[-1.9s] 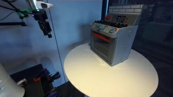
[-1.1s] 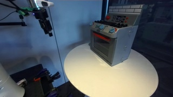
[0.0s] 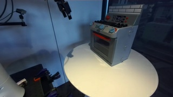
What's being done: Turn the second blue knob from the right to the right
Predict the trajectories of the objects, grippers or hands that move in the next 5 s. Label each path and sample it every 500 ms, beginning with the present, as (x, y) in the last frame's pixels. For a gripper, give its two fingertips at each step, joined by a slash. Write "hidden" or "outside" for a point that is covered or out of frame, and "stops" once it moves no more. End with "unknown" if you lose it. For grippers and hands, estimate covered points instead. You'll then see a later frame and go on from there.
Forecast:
gripper: (70, 20)/(66, 18) (81, 16)/(76, 14) (86, 17)/(82, 14) (87, 17)/(82, 14) (92, 19)/(87, 16) (98, 22)/(94, 18) (102, 24)/(98, 20) (104, 26)/(100, 21) (103, 27)/(99, 23) (102, 28)/(99, 24) (102, 28)/(99, 24)

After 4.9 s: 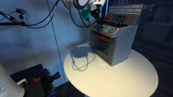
gripper: (102, 28)/(99, 24) (102, 27)/(100, 24) (103, 27)/(102, 25) (103, 26)/(102, 25) (103, 26)/(102, 25) (103, 26)/(103, 25) (102, 27)/(103, 26) (102, 27)/(102, 26) (99, 23)/(100, 17) (92, 21)/(93, 14) (85, 19)/(86, 13)

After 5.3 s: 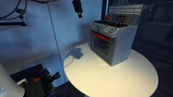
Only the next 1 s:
gripper: (81, 18)/(82, 13) (70, 17)/(71, 14) (65, 15)/(66, 13)

